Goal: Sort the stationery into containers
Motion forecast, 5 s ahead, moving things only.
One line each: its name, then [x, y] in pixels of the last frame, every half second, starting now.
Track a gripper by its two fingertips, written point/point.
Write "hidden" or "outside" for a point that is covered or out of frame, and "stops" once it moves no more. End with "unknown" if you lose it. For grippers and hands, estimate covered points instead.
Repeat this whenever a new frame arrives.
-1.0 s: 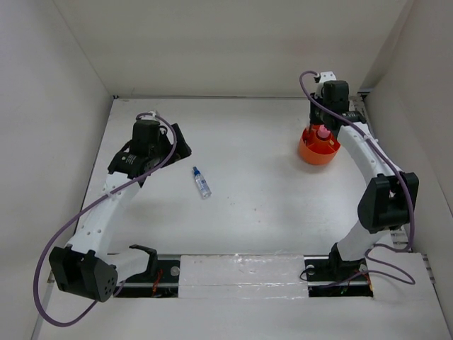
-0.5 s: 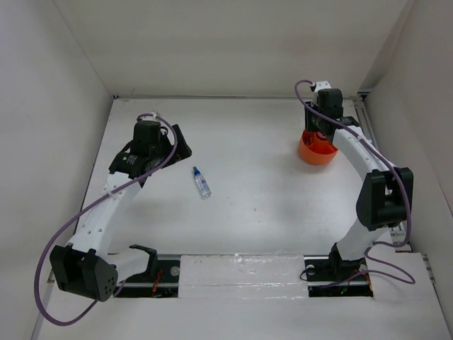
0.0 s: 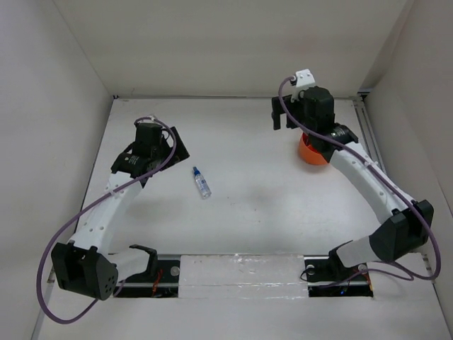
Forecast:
clear spray bottle with blue cap: [202, 183] [202, 183] [202, 183] [201, 181] [200, 169] [204, 161] [207, 159] [235, 151] [285, 139] [317, 130] [318, 135]
robot's left gripper: [163, 164]/[187, 153] [162, 177]/[184, 162] [186, 193]/[208, 182] [195, 191]/[206, 186] [195, 189]/[201, 186] [206, 164]/[211, 163] [207, 163]/[212, 163] [198, 166]/[218, 164] [191, 172]/[214, 167] [183, 171]/[208, 171] [187, 174]/[211, 176]
robot's right gripper: [272, 114]/[297, 107] [225, 149]/[248, 141] [257, 126]/[283, 123] [255, 130]/[280, 125] [258, 135]/[278, 130] [210, 153]/[224, 144] [196, 150]/[211, 143] [199, 148]/[205, 145] [279, 130]/[286, 127] [315, 119]/[324, 116] [310, 129]/[318, 126]

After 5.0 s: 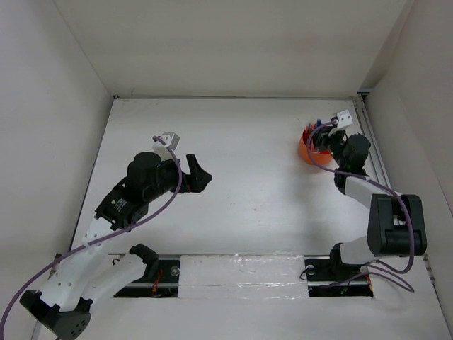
clear spray bottle with blue cap: [318, 135] [316, 132] [313, 133] [312, 134] [312, 136] hidden hidden hidden hidden hidden [313, 147]
robot's left gripper: [187, 174]/[211, 176] [191, 175]/[214, 179] [193, 176]/[215, 182] [193, 175]/[215, 182] [193, 175]/[215, 182] [193, 175]/[215, 182] [193, 175]/[215, 182] [193, 175]/[214, 182] [184, 172]/[207, 174] [139, 167]/[166, 153] [109, 173]/[135, 153]
robot's right gripper: [310, 129]/[318, 126] [310, 125]/[318, 122] [303, 127]/[311, 123] [304, 128]/[312, 125] [305, 128]/[313, 124] [305, 128]/[313, 125] [305, 130]/[315, 127] [298, 129]/[312, 124] [273, 125]/[299, 114] [305, 139]/[335, 139] [354, 164]/[380, 165]

